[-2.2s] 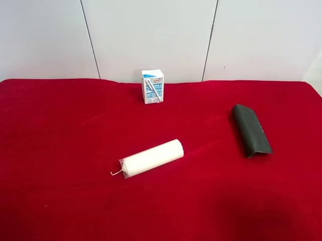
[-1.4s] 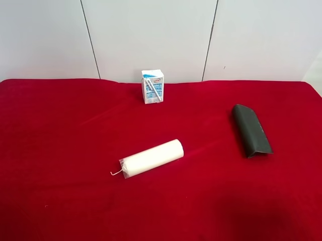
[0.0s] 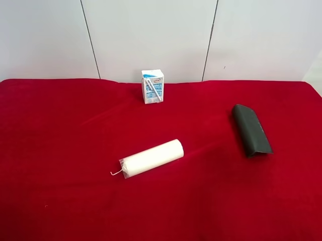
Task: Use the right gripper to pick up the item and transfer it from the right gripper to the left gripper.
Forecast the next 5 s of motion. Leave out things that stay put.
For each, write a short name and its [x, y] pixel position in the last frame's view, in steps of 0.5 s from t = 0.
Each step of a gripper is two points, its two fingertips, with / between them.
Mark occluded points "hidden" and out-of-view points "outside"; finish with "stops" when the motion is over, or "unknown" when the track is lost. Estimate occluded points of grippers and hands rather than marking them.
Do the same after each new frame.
black leather glasses case: [252, 131] [252, 131] [252, 131] [252, 130] [252, 130] [251, 130] [250, 131] [257, 123] [245, 100] [188, 71] [149, 42]
right gripper: outside [281, 122]/[316, 123] [255, 126]/[299, 128] [243, 136]/[283, 137] [237, 142]/[275, 142] [235, 146]/[269, 144] [240, 147]/[263, 145] [248, 140]/[271, 137] [237, 119]/[261, 115] [184, 95]/[207, 88] [151, 74]/[168, 62]

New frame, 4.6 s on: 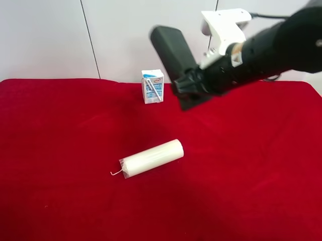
black leather glasses case: [180, 68] [145, 41] [119, 51] [93, 61] [93, 63] [94, 63] [86, 65] [66, 74] [57, 79] stops
left gripper: outside outside outside outside outside [53, 65]/[33, 71] [65, 56]/[45, 67] [77, 53]/[56, 67] [75, 57]/[60, 67] [70, 58]/[63, 65] [70, 59]/[64, 66]
right gripper: [177, 92]/[199, 84] [148, 73]/[165, 61] [124, 84]/[140, 73] [101, 94]/[117, 85] [100, 95]/[116, 86] [100, 94]/[116, 85] [93, 96]/[108, 87] [74, 105]/[90, 96] [65, 110]/[82, 102] [64, 110]/[81, 102] [56, 114]/[83, 103]

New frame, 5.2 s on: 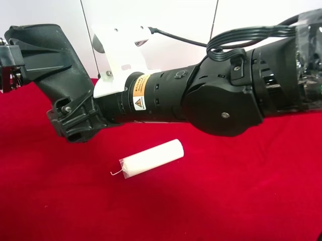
black leather glasses case: [58, 81] [59, 81] [59, 81] [59, 71] [57, 82] [56, 93] [54, 104] [58, 98] [59, 97] [58, 97] [60, 103]
left gripper: [70, 59]/[64, 66] [71, 60]/[64, 67] [71, 60]/[64, 67] [69, 50]/[63, 57] [69, 64]/[64, 67] [69, 79]/[65, 77] [68, 93]/[66, 88] [72, 88]/[69, 83] [73, 89]/[70, 84] [72, 89]/[69, 84] [73, 95]/[70, 90]
right gripper: [52, 116]/[83, 103] [61, 119]/[91, 104] [119, 93]/[138, 76] [270, 120]/[297, 115] outside outside outside outside outside outside outside

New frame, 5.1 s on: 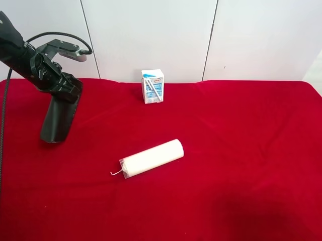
black leather glasses case: [61, 108] [64, 113] [74, 115] [70, 114] [67, 112] stops
left gripper: [75, 100]/[72, 95] [77, 105]/[74, 100] [82, 106]/[72, 101] [86, 107]/[71, 102] [87, 110]/[69, 105] [85, 116]/[68, 110] [69, 110]/[54, 105] [10, 80]/[0, 79] outside outside outside

